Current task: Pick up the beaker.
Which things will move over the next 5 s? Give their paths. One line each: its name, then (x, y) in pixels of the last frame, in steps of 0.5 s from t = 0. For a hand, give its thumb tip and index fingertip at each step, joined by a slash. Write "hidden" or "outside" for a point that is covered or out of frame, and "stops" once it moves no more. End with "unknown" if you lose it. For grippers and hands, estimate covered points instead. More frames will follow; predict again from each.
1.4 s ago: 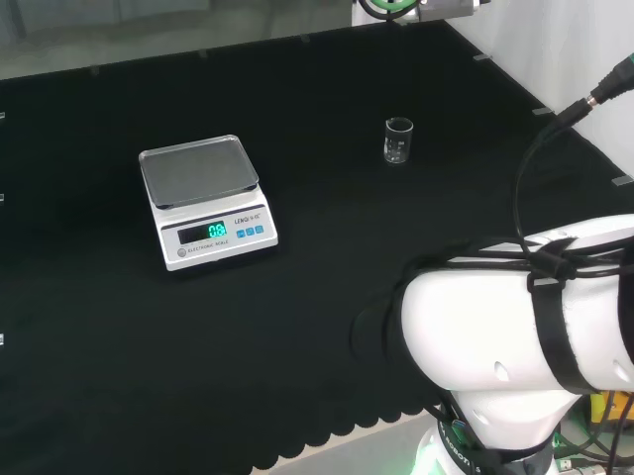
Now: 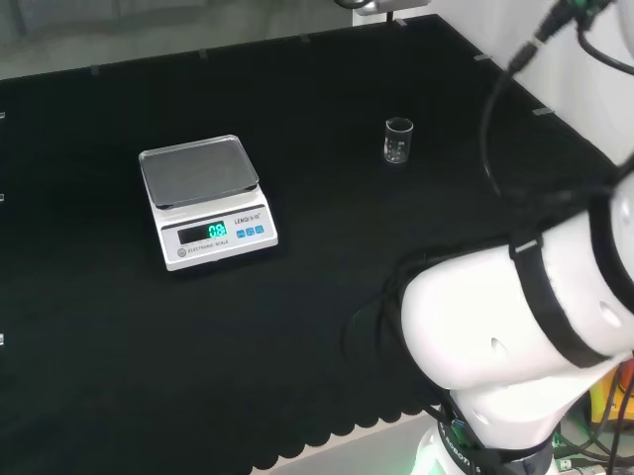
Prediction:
five-fingered robot hand: outside outside outside (368, 20)/(427, 36) (371, 36)/(429, 52) (376, 63)/(431, 80) (377, 86)/(430, 102) (372, 102)/(423, 116) (368, 118)/(416, 130) (369, 129)/(414, 137) (372, 139)/(412, 142)

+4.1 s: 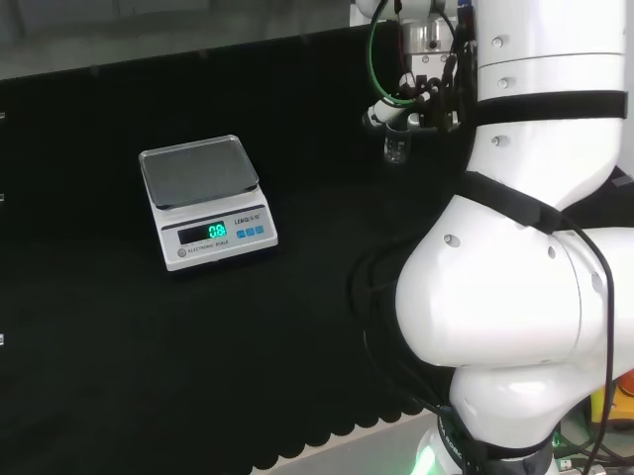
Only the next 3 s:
five-fingered robot hand: (367, 122)/(415, 133) (370, 131)/(413, 138) (373, 141)/(412, 143) (377, 145)/(410, 143) (377, 144)/(408, 141) (373, 139)/(404, 136) (371, 135)/(402, 132)

